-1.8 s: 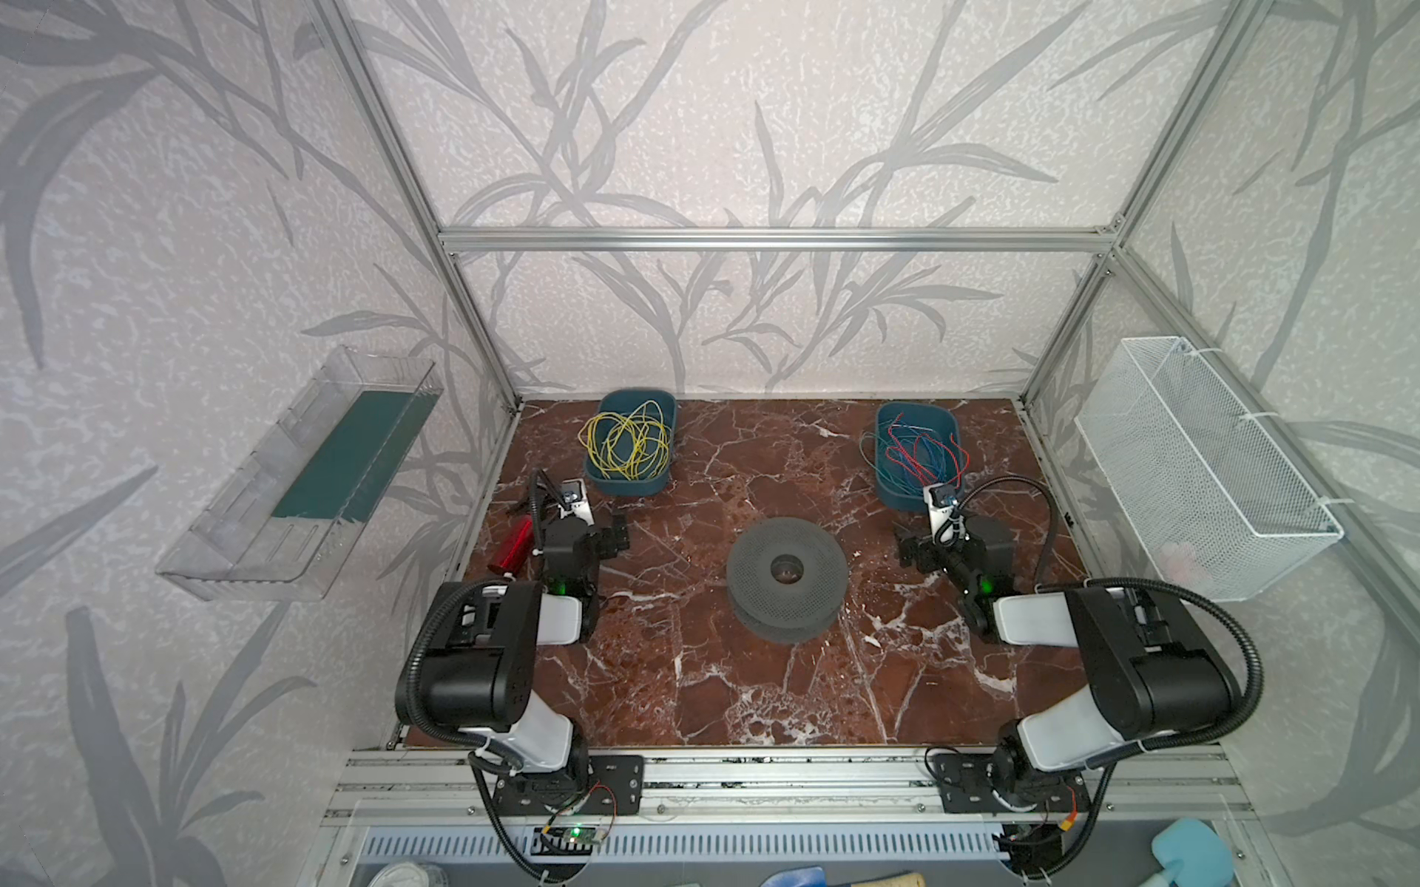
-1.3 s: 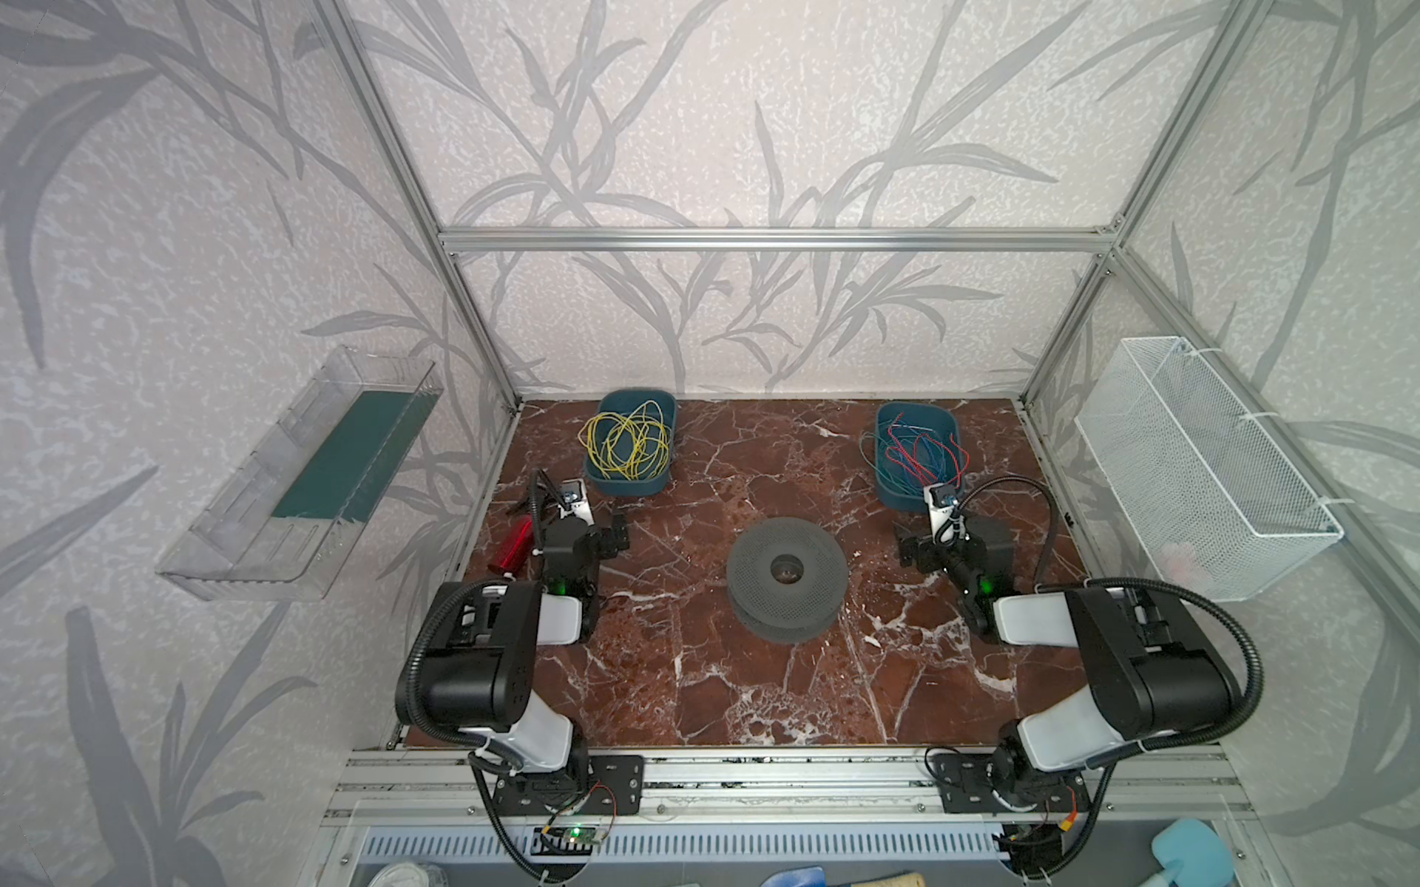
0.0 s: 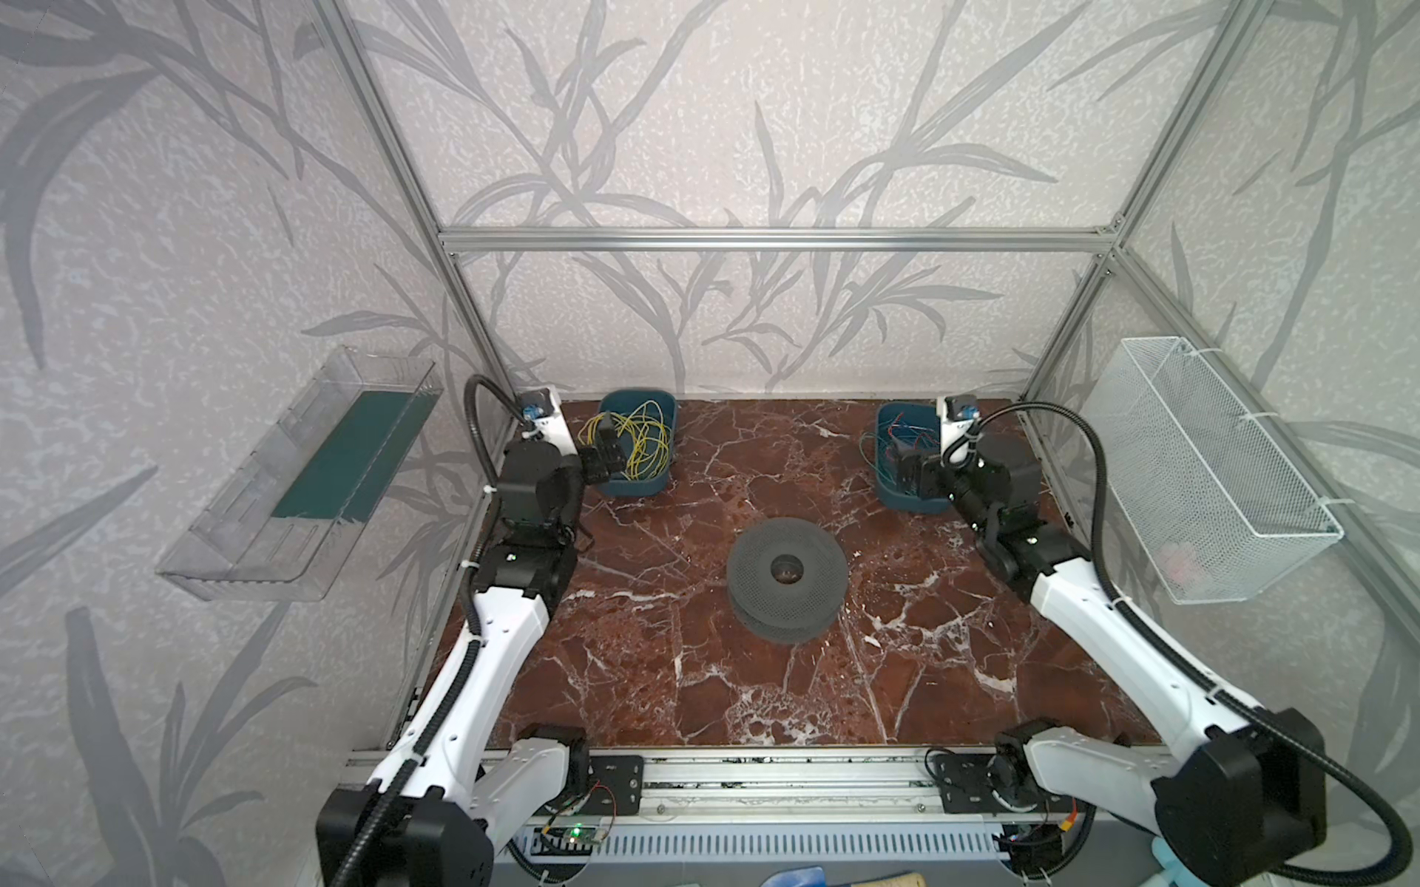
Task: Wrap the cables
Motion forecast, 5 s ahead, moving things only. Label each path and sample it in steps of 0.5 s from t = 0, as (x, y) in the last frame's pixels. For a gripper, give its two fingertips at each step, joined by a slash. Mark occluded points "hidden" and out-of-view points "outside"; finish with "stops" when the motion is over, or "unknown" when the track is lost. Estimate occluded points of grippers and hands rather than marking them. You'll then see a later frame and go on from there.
teal bin with yellow cables: (632, 441) (632, 441) (632, 441) (631, 441) (630, 441) (617, 453) (625, 457) (656, 454) (686, 453) stops
teal bin with red cables: (916, 455) (916, 455) (916, 455) (904, 457) (892, 460) (860, 456) (828, 446) (814, 440) (799, 435) (791, 437) (778, 436)
yellow cable: (628, 441) (628, 441) (628, 441) (627, 441) (626, 441) (611, 451) (621, 453) (653, 450) (682, 448) stops
robot's left gripper: (543, 426)/(606, 416) (586, 435)/(617, 420) (670, 449)/(687, 447) (660, 466)/(676, 466) (658, 470)/(669, 470) (664, 467)/(666, 468) (680, 471)/(680, 471) (706, 485)/(706, 485) (701, 484)/(702, 484) (705, 457)/(722, 462) (645, 551)/(645, 551)
robot's right gripper: (898, 442)/(958, 433) (936, 469)/(976, 481) (981, 479)/(999, 488) (960, 485)/(974, 493) (948, 489)/(954, 492) (907, 481)/(910, 483) (861, 470)/(865, 472) (848, 467)/(851, 469) (835, 466)/(837, 468) (828, 467)/(831, 469) (820, 466)/(823, 468)

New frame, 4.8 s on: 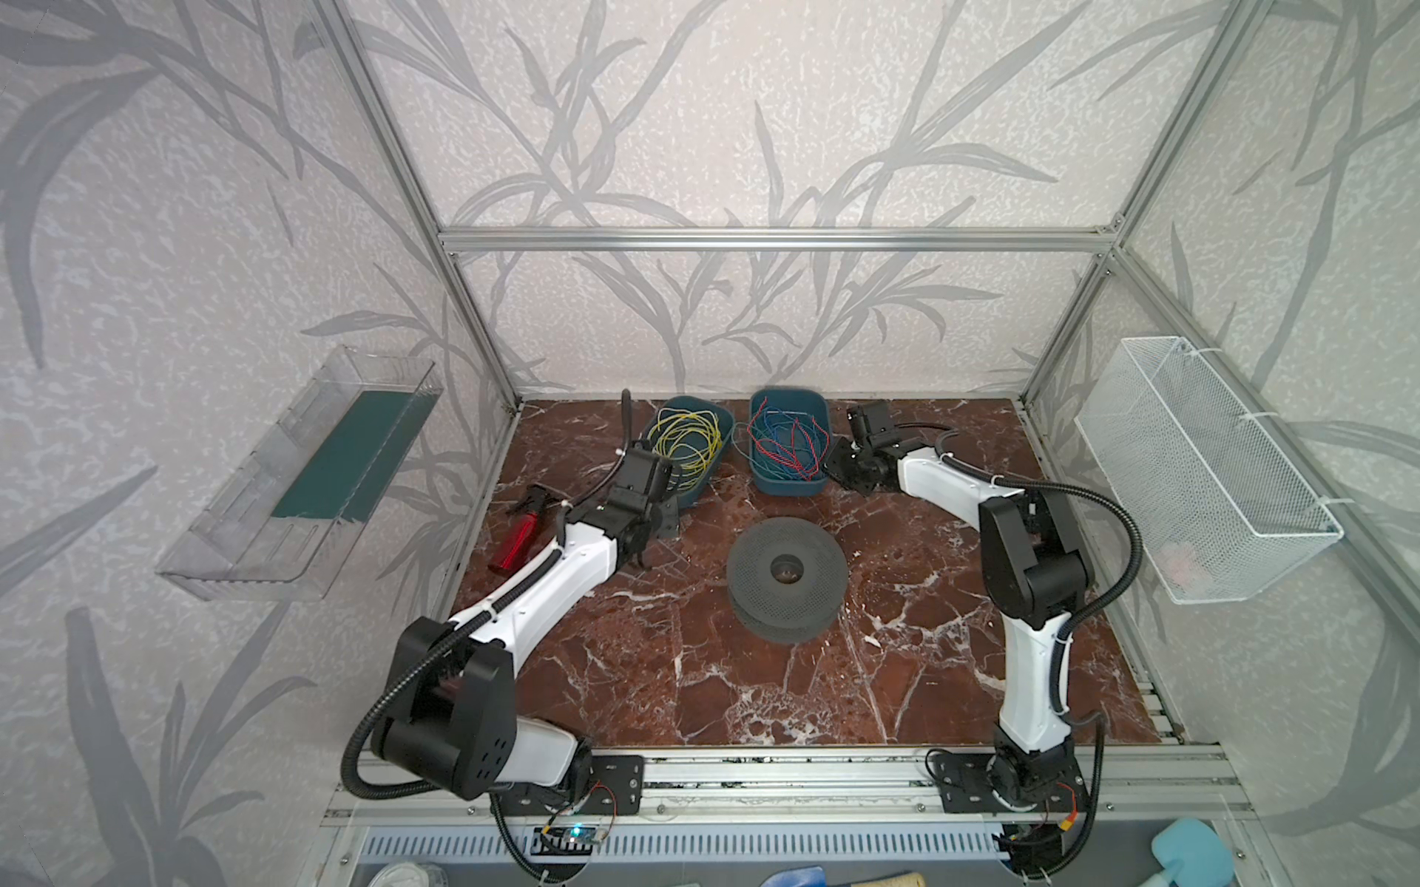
teal bin with red cables: (788, 439) (763, 432) (754, 432) stops
grey spool: (788, 577) (788, 577) (788, 577) (788, 577) (788, 577) (788, 577) (779, 576) (757, 574) (712, 574) stops
robot's left gripper: (653, 512)/(653, 512) (669, 527)/(669, 527) (689, 496)/(689, 496) (703, 478)/(703, 478) (697, 487)/(702, 486) (674, 507)/(691, 501) (686, 554)/(707, 550) (657, 526)/(681, 518) (638, 502)/(663, 492) (630, 481)/(657, 470) (629, 398)/(646, 391)
robot's right gripper: (826, 469)/(829, 471) (805, 458)/(808, 460) (794, 457)/(798, 459) (773, 449)/(786, 458) (781, 441)/(805, 454) (827, 479)/(855, 487) (822, 584)/(846, 589) (789, 574)/(808, 576) (747, 569)/(765, 571) (756, 560)/(777, 560) (794, 540)/(813, 542)

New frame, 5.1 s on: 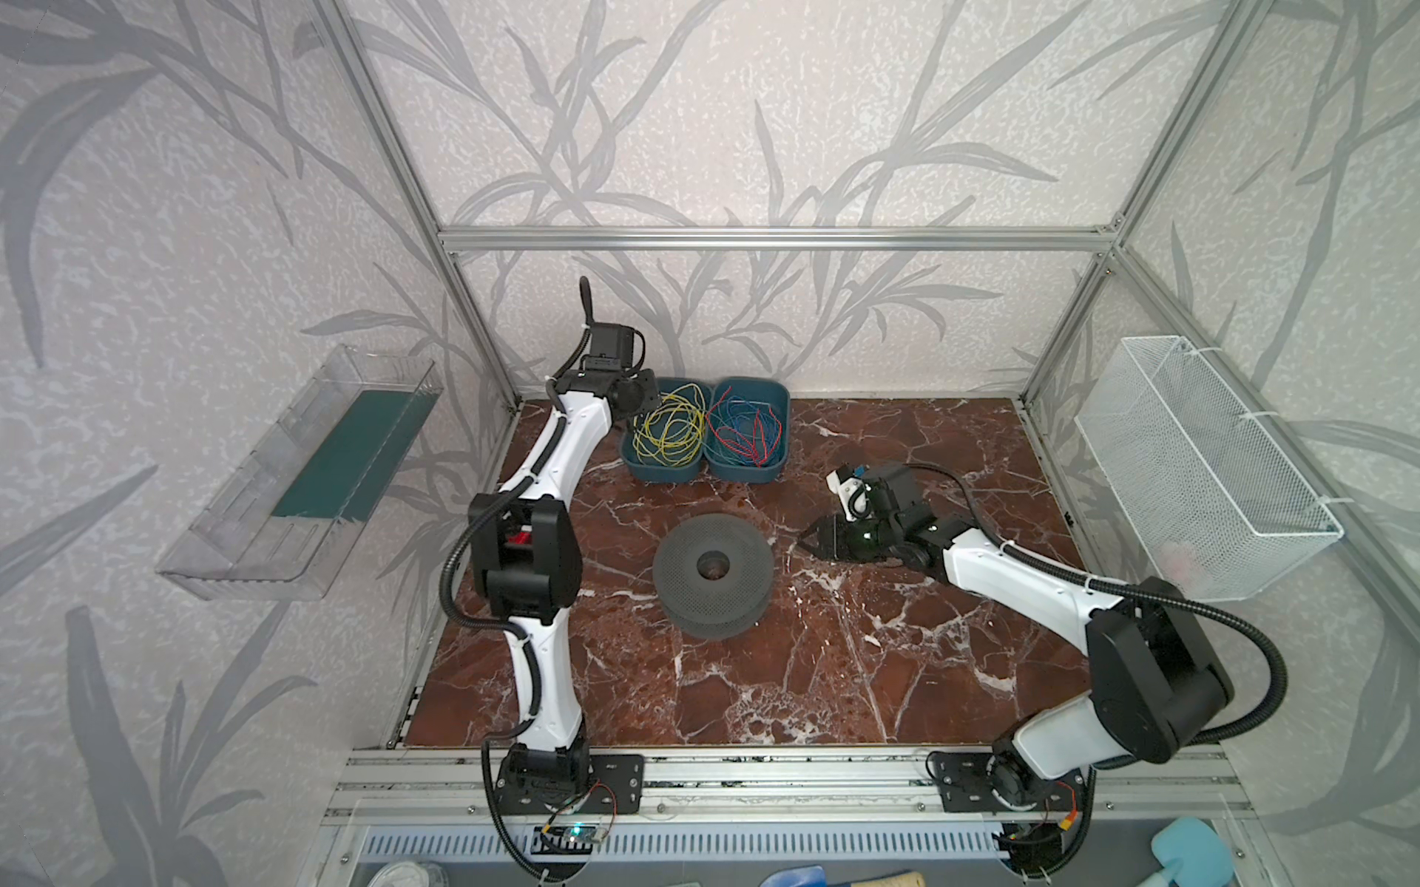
yellow cable: (672, 424) (672, 424) (672, 424) (671, 416) (669, 396) (673, 361) (725, 409) (752, 438) (763, 441) (772, 439) (778, 438)
robot's left gripper: (636, 399)/(653, 395) (660, 435)/(674, 432) (666, 421)/(677, 421) (665, 424)/(666, 424) (654, 375)/(654, 376) (652, 353)/(653, 353) (700, 418)/(700, 418) (735, 452)/(735, 453) (750, 453)/(751, 454) (757, 450)/(758, 450) (762, 449)/(762, 449)
robot's right gripper: (799, 541)/(818, 544) (806, 542)/(825, 546) (806, 546)/(825, 550) (808, 548)/(827, 552) (809, 544)/(828, 548) (810, 535)/(828, 539) (838, 473)/(856, 476) (836, 441)/(852, 448) (821, 455)/(834, 465) (803, 423)/(815, 434) (795, 415)/(802, 422)

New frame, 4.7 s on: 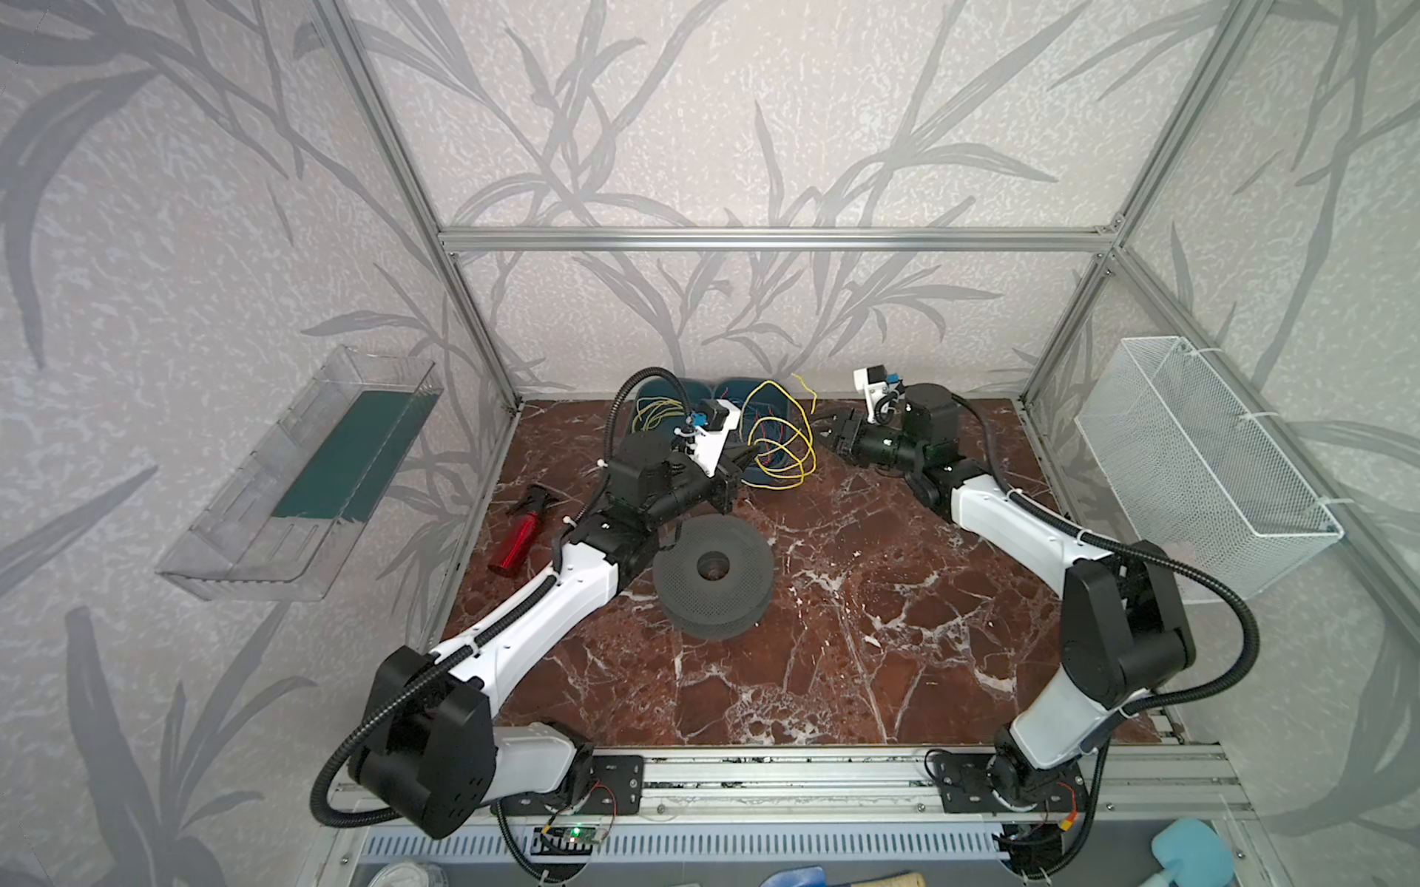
yellow cable: (774, 439) (781, 438) (810, 417) (811, 420) (813, 421) (815, 421) (807, 416) (762, 396) (737, 405) (711, 413) (733, 410)
robot's left gripper: (759, 449)/(759, 449) (763, 449)/(763, 449) (748, 451)/(773, 465) (717, 454)/(751, 466) (744, 463)/(762, 458) (764, 449)/(769, 447) (751, 430)/(751, 430) (611, 359)/(611, 359) (471, 327)/(471, 327) (465, 320)/(465, 320) (595, 334)/(595, 334)
robot's right gripper: (798, 421)/(809, 431) (796, 415)/(799, 418) (830, 418)/(831, 419) (832, 419)/(833, 420) (834, 425)/(835, 425) (835, 425)/(836, 425) (849, 422)/(849, 423) (937, 427)/(938, 428) (968, 484)/(969, 486) (971, 511)/(972, 512) (912, 474)/(916, 478)

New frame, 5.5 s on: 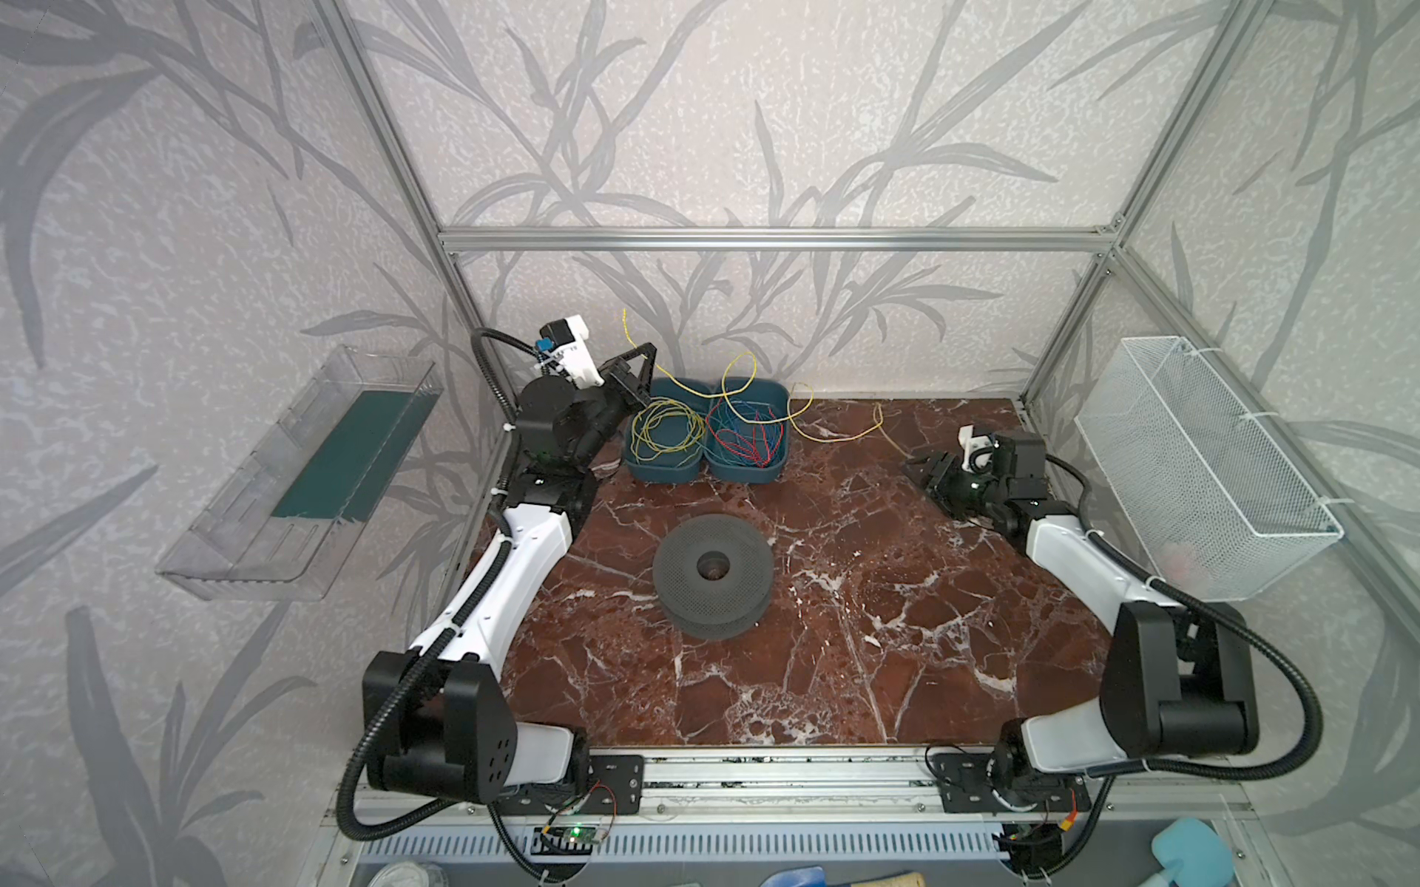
yellow cable: (768, 404) (764, 422) (760, 425) (759, 418) (759, 421) (770, 424) (777, 430) (776, 439) (773, 449) (769, 456) (761, 470)
robot's left gripper: (652, 348)/(653, 348) (673, 375)/(673, 375) (671, 376)/(672, 376) (589, 346)/(589, 346) (580, 368)/(581, 368) (553, 355)/(579, 338) (741, 430)/(775, 434) (819, 453)/(847, 479) (836, 474)/(846, 488) (813, 487)/(825, 508) (830, 482)/(843, 509)
robot's right gripper: (899, 465)/(914, 484) (844, 430)/(859, 452) (827, 427)/(827, 428) (886, 435)/(887, 436) (905, 435)/(906, 436) (919, 437)/(920, 438) (885, 432)/(886, 434) (861, 433)/(862, 434) (853, 443)/(853, 444) (851, 453)/(852, 454) (844, 456)/(845, 457)

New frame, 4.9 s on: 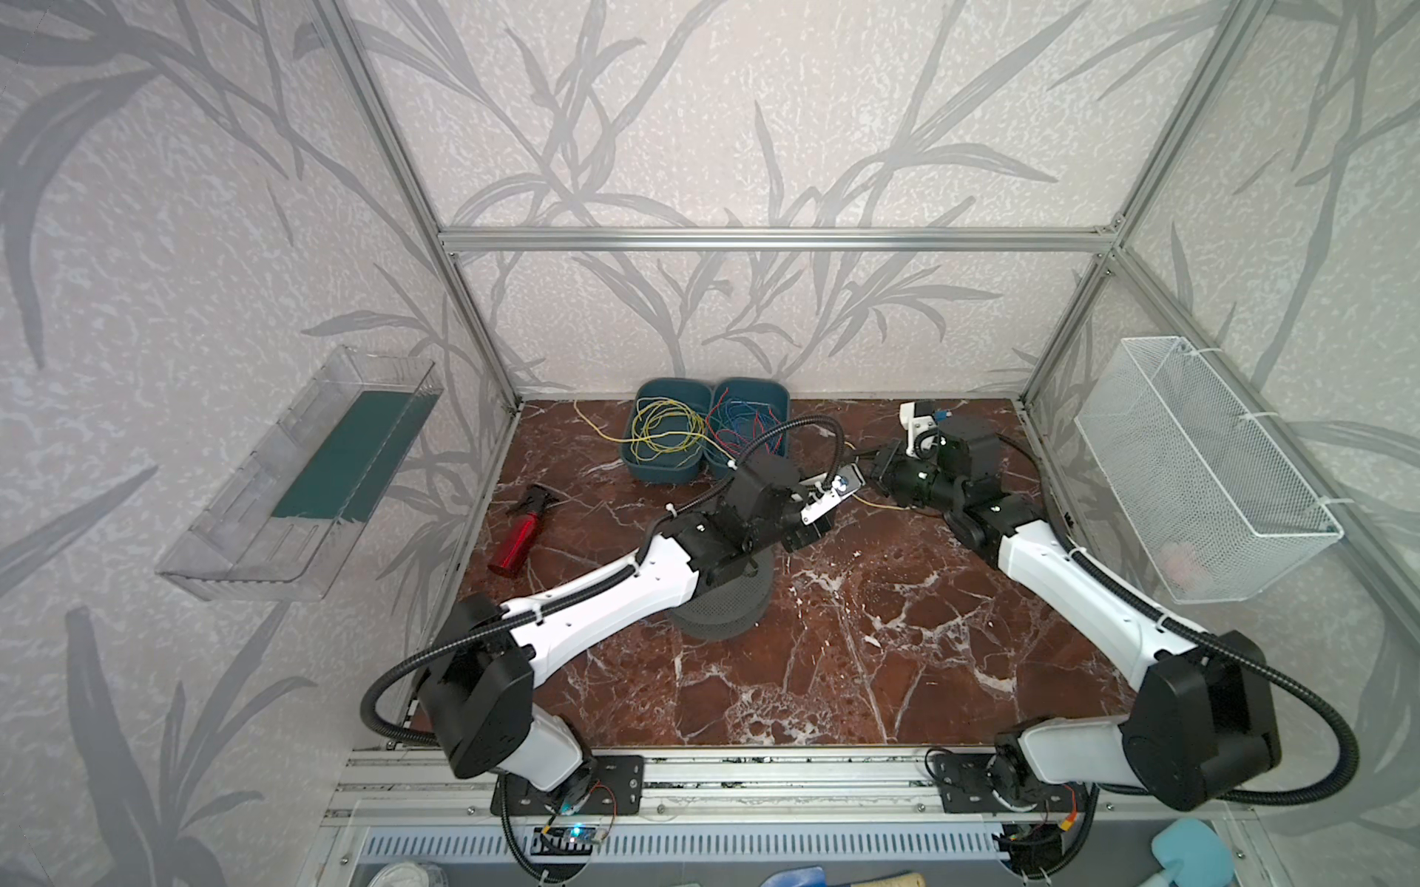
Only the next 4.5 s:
yellow cable: (766, 461) (761, 477) (761, 481) (786, 490) (793, 490) (794, 490) (779, 483) (769, 477) (760, 483) (760, 442)
robot's left gripper: (821, 480)/(836, 509) (842, 489)/(843, 491) (839, 484)/(847, 501) (840, 489)/(840, 489) (829, 488)/(829, 488) (830, 478)/(830, 478) (826, 478)/(826, 479) (766, 494)/(766, 494) (727, 518)/(727, 519) (696, 513)/(708, 545)
robot's right gripper: (845, 456)/(846, 456) (843, 462)/(843, 463) (839, 463)/(839, 464) (841, 464)/(848, 472) (953, 459)/(968, 481) (928, 509)/(937, 535) (933, 496)/(933, 498) (956, 432)/(956, 433) (940, 403)/(941, 405) (950, 402)/(951, 404)

